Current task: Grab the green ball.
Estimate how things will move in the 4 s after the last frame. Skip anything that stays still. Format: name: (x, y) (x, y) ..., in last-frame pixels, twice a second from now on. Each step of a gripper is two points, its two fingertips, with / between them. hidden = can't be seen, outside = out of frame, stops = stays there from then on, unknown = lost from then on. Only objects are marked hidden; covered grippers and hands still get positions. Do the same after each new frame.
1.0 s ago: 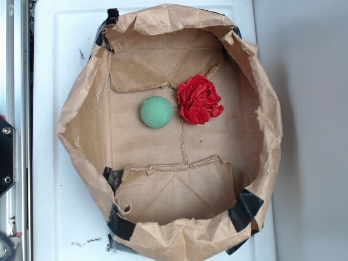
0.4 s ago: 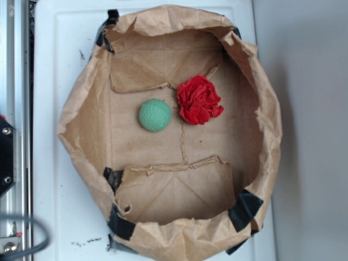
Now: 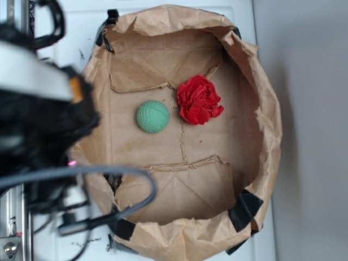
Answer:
green ball: (153, 116) (152, 115) (152, 114) (152, 113) (153, 113) (156, 111) (160, 110) hidden (138, 94)
black robot gripper: (82, 184)/(73, 111) (144, 163)/(136, 93) (170, 149)/(163, 85) (165, 145)/(160, 86) (159, 141)/(157, 87) (159, 132)/(164, 92) (164, 125)/(167, 95) (149, 112)/(150, 80) (139, 108)/(134, 76)

